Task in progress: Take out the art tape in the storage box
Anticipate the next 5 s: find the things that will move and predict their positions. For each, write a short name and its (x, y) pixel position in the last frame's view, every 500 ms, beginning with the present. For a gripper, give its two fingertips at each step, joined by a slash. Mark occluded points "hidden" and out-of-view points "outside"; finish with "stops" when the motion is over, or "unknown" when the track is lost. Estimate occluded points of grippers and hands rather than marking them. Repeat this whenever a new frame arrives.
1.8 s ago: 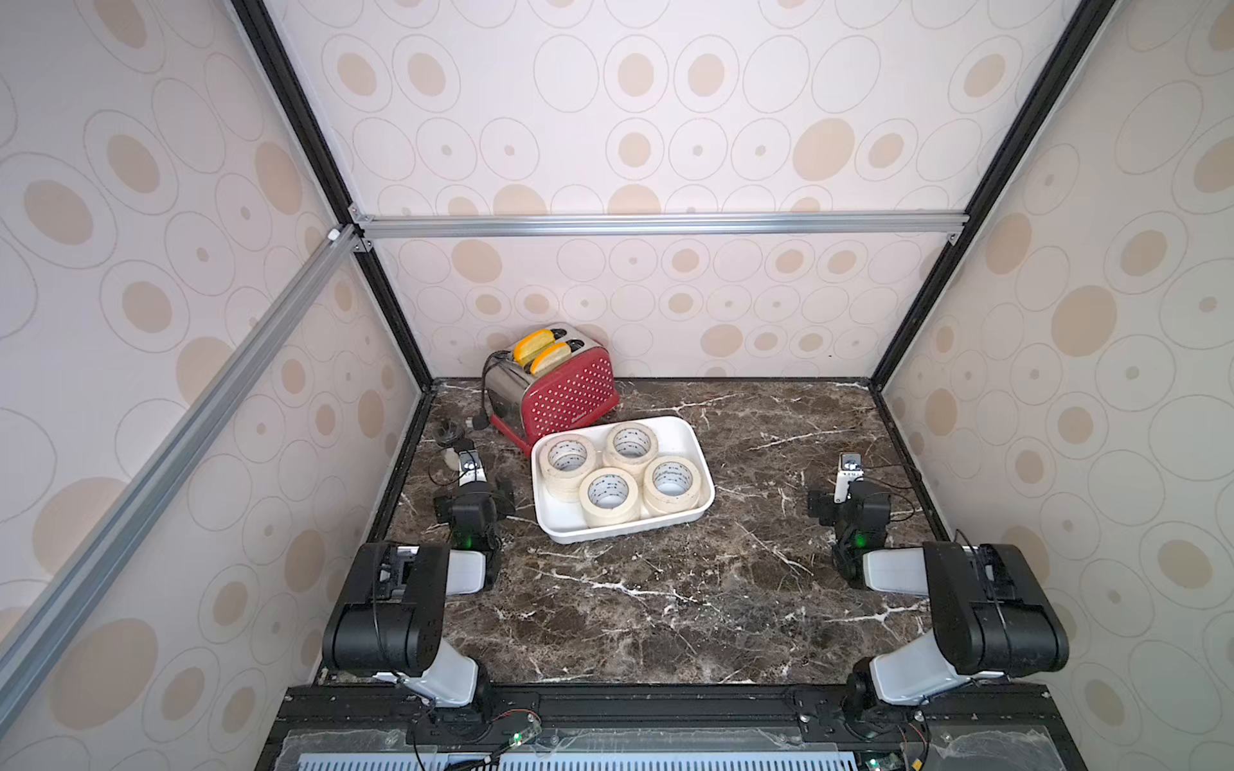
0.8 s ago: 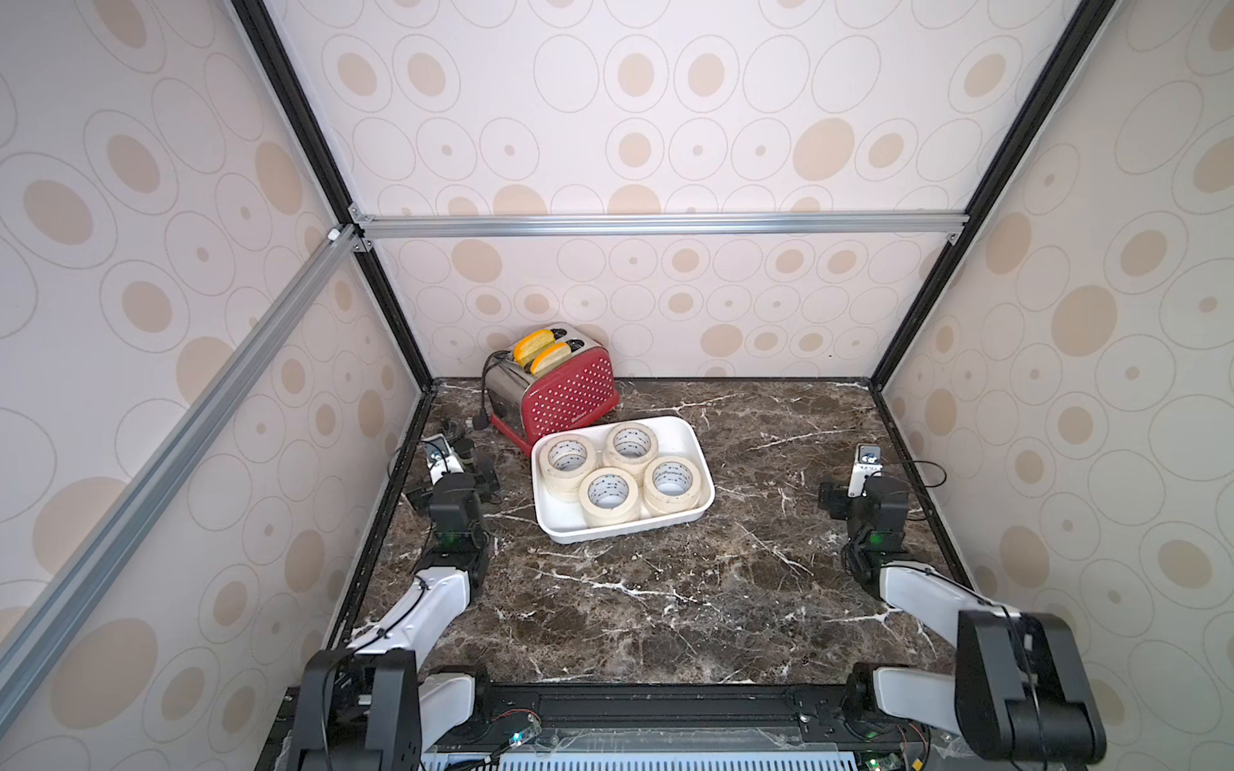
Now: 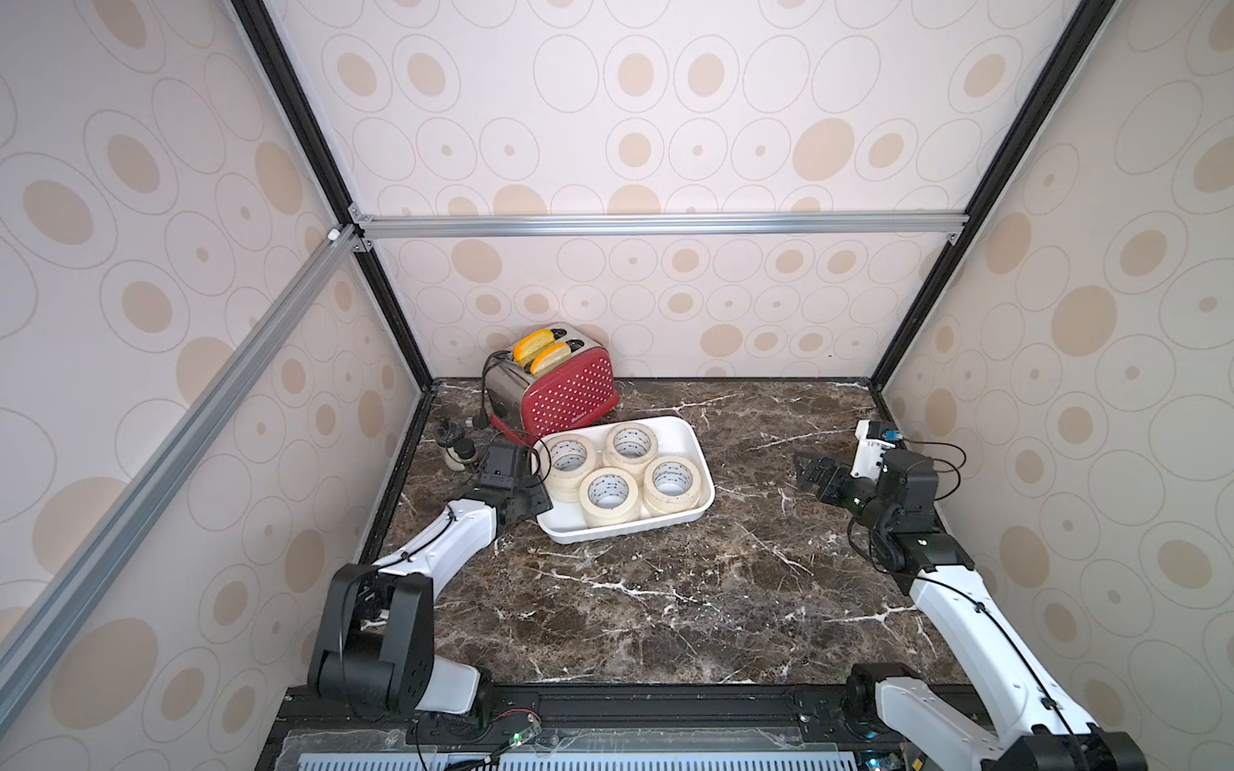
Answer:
white storage box: (623, 478) (623, 478) (625, 476) (654, 471) (675, 466) stops
cream tape roll: (609, 493) (609, 493) (609, 492) (638, 484) (659, 478) (659, 478) (659, 478) (659, 481) (651, 476) (612, 487) (582, 509)
cream tape roll: (611, 503) (611, 503) (611, 501) (639, 493) (659, 488) stops
cream tape roll: (671, 482) (671, 482) (671, 482) (701, 480) (723, 478) stops
cream tape roll: (671, 492) (671, 492) (671, 492) (700, 489) (721, 488) stops
cream tape roll: (567, 459) (567, 459) (571, 455) (602, 446) (625, 439) stops
cream tape roll: (569, 472) (569, 472) (573, 468) (604, 459) (627, 453) stops
cream tape roll: (630, 445) (630, 445) (632, 443) (665, 440) (688, 438) stops
cream tape roll: (629, 461) (629, 461) (630, 459) (660, 455) (683, 453) stops
robot's left gripper: (518, 507)/(544, 495) (538, 505)/(543, 503) (544, 500)/(548, 499) (587, 480)/(590, 479) (583, 467)/(604, 466) (606, 470)/(639, 469) (622, 482)/(647, 482) (633, 477)/(642, 477) (623, 476)/(632, 476) (583, 471)/(591, 469) (537, 522)/(546, 520)
robot's right gripper: (796, 455)/(839, 467) (794, 461)/(835, 475) (792, 467)/(834, 479) (791, 470)/(833, 481) (784, 474)/(825, 485) (778, 480)/(819, 490) (778, 481)/(818, 491) (776, 482)/(817, 492) (776, 482)/(817, 492) (774, 481)/(813, 492) (767, 479)/(805, 490)

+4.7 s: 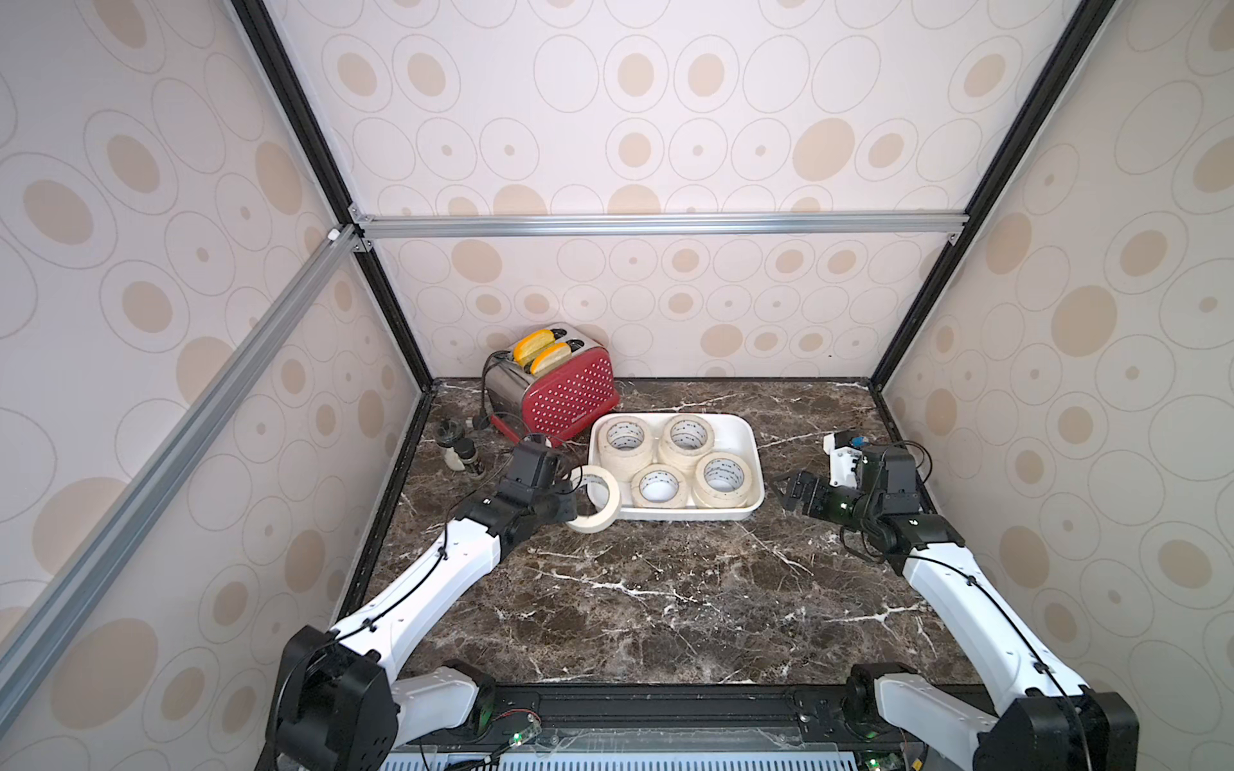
cream tape roll: (590, 497) (577, 517) (564, 536) stops
robot's left gripper: (558, 497)/(567, 496) (527, 528)/(537, 526) (530, 539)/(539, 537) (525, 537)/(542, 533) (532, 501)/(570, 493) (585, 477)/(625, 475) (610, 482)/(647, 483) (623, 492)/(650, 493) (635, 490)/(646, 490) (636, 486)/(645, 486) (631, 464)/(640, 464)

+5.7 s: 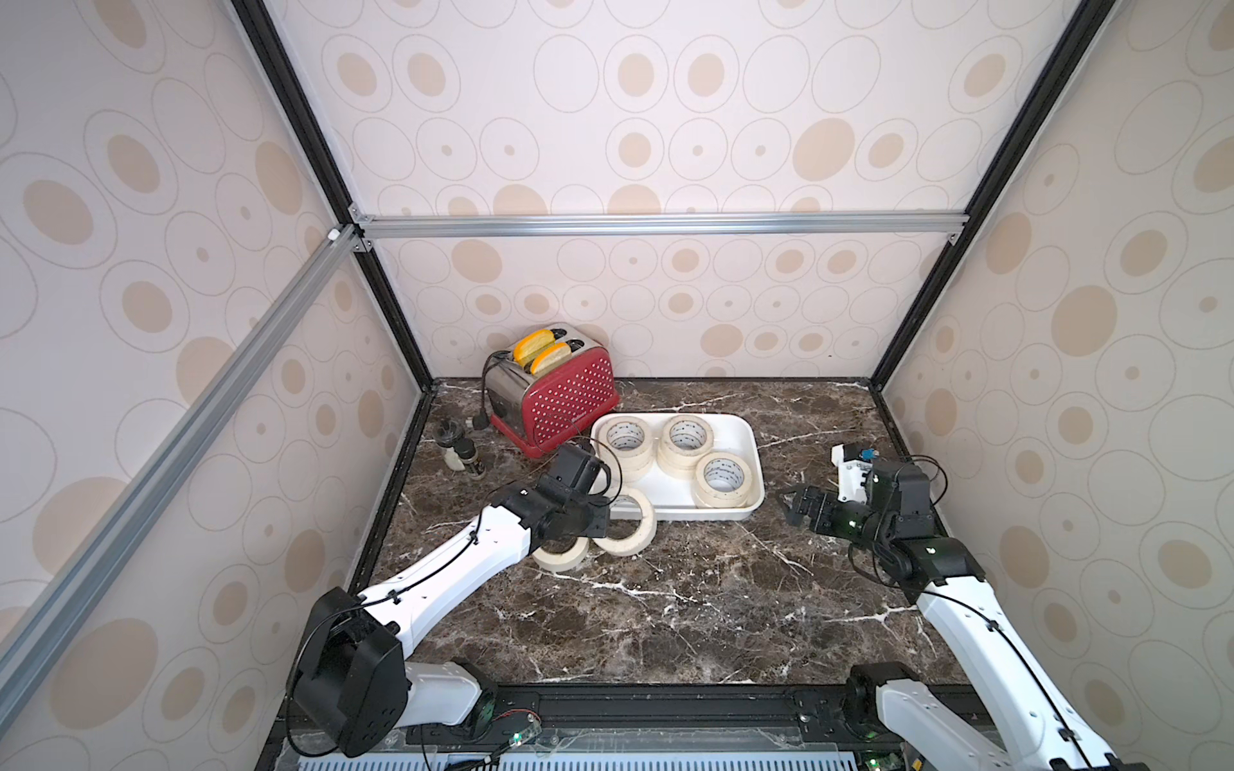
cream tape roll: (623, 520) (624, 539) stops
robot's left gripper: (594, 517)/(604, 518) (600, 536)/(609, 538) (597, 542)/(607, 545) (597, 535)/(607, 538) (598, 535)/(607, 537) (595, 521)/(613, 526) (575, 489)/(611, 495) (565, 493)/(613, 513) (577, 513)/(619, 545) (574, 510)/(619, 540) (583, 508)/(629, 533)
robot's right gripper: (777, 493)/(818, 503) (779, 494)/(820, 503) (778, 496)/(819, 504) (778, 499)/(819, 507) (777, 501)/(819, 509) (775, 503)/(818, 511) (750, 494)/(792, 493) (715, 493)/(749, 478) (698, 495)/(723, 482) (697, 492)/(711, 485) (699, 491)/(706, 487)

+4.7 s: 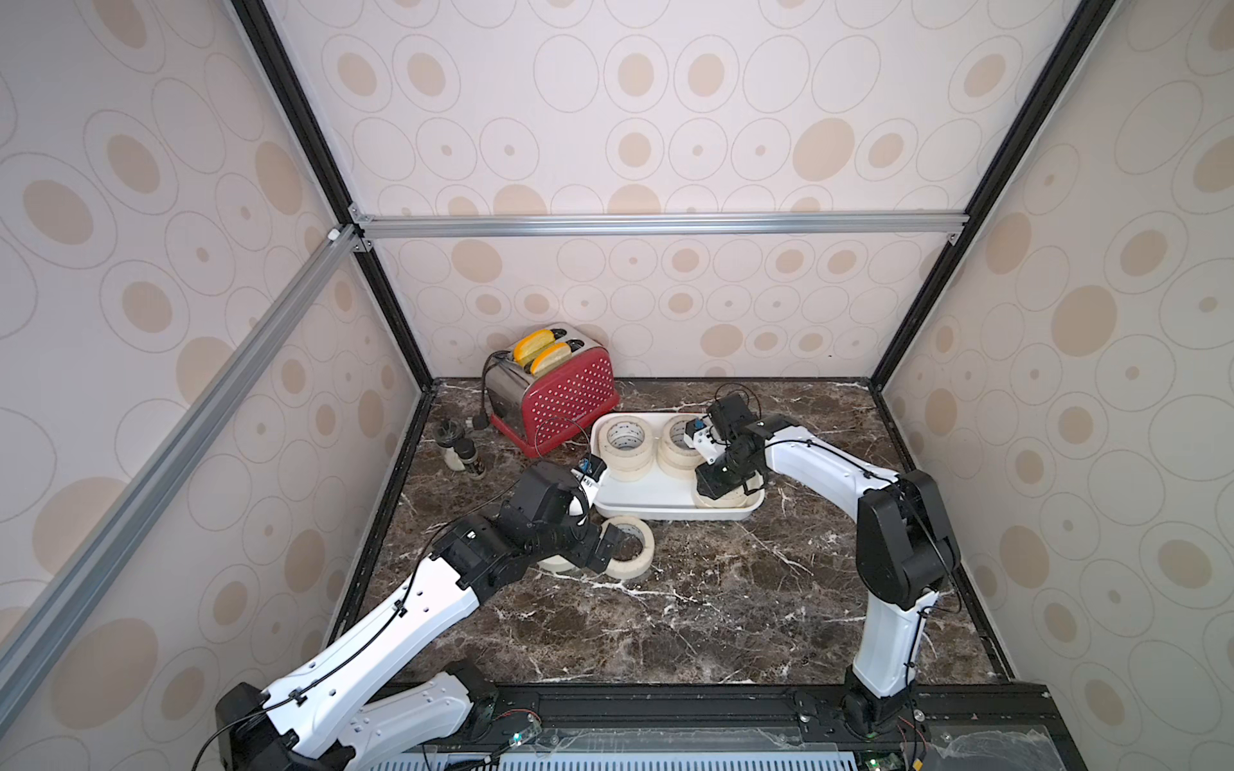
cream tape roll: (723, 478) (723, 478) (725, 481) (716, 503) (705, 530) (696, 551) stops
robot's right gripper: (698, 492)/(709, 486) (700, 491)/(707, 486) (704, 475)/(712, 470) (692, 524)/(699, 518) (677, 558)/(684, 552) (675, 560)/(683, 554) (674, 561)/(681, 555) (669, 560)/(677, 554) (667, 561)/(678, 551) (667, 523)/(686, 509) (699, 488)/(724, 478)

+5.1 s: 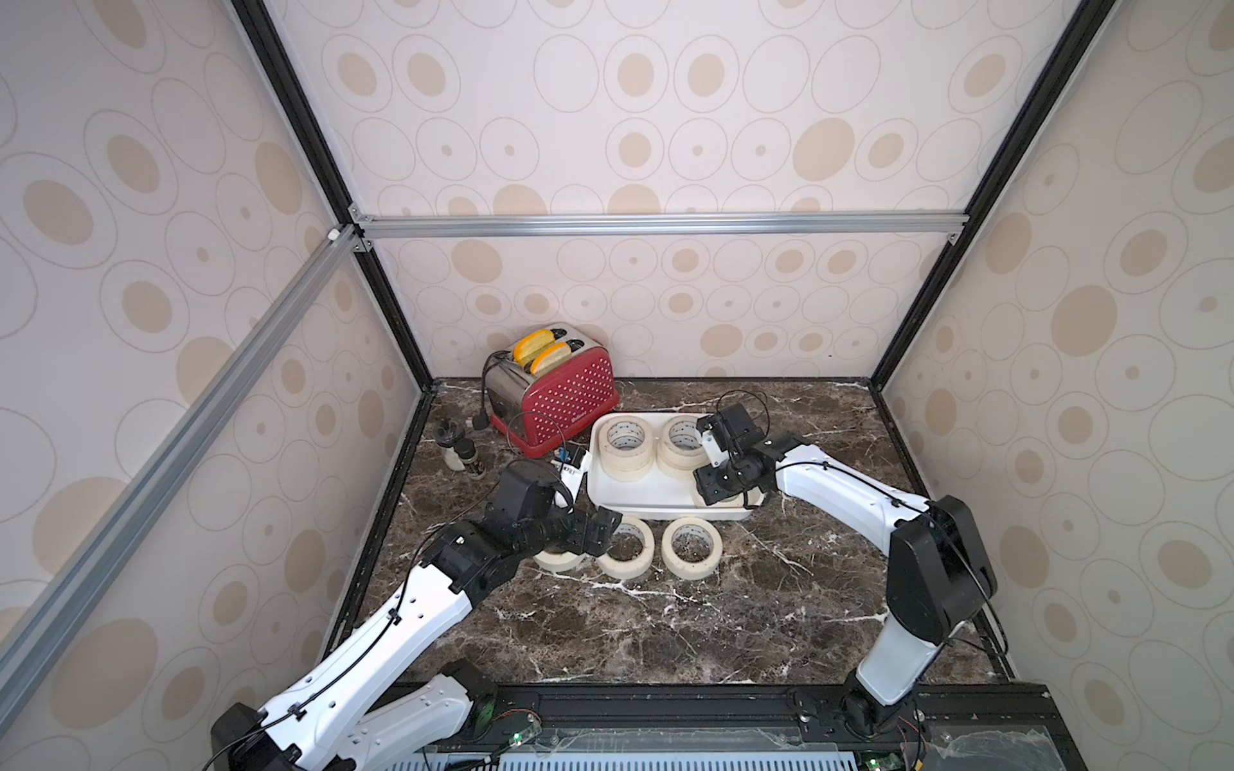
cream tape roll: (721, 488) (721, 488) (721, 488) (724, 485) (737, 470) (762, 486) (781, 526) (774, 539) (767, 550) stops
robot's right gripper: (698, 490)/(725, 480) (690, 498)/(716, 488) (693, 499)/(706, 494) (696, 497)/(705, 493) (705, 475)/(715, 471) (728, 487)/(738, 482) (749, 524)/(759, 520) (746, 549)/(757, 546) (739, 549)/(749, 546) stops

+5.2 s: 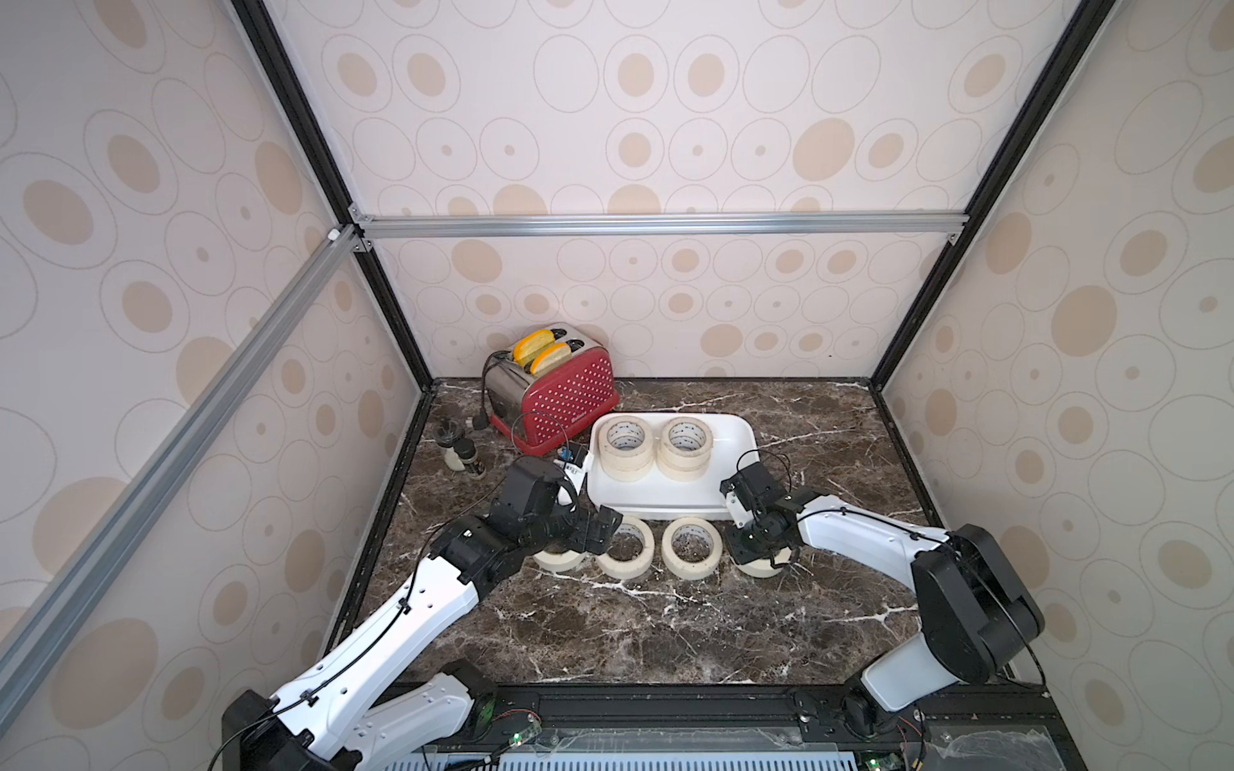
cream tape roll: (625, 439) (625, 439) (625, 439) (625, 439) (625, 439) (625, 439) (625, 439) (625, 439) (620, 441) (593, 458) (563, 497)
robot's left gripper: (573, 502)/(619, 518) (572, 502)/(619, 518) (570, 505)/(617, 520) (577, 487)/(625, 500) (606, 455)/(648, 468) (625, 445)/(657, 459) (634, 442)/(658, 455) (642, 446)/(650, 451) (640, 448)/(648, 452) (612, 452)/(622, 455) (584, 515)/(595, 518)
robot's right gripper: (731, 552)/(741, 548) (727, 552)/(745, 546) (732, 532)/(757, 524) (740, 529)/(773, 518) (751, 533)/(799, 518) (758, 537)/(807, 522) (758, 538)/(807, 524) (756, 540)/(805, 526) (755, 540)/(804, 526) (750, 537)/(798, 524) (746, 530)/(793, 516)

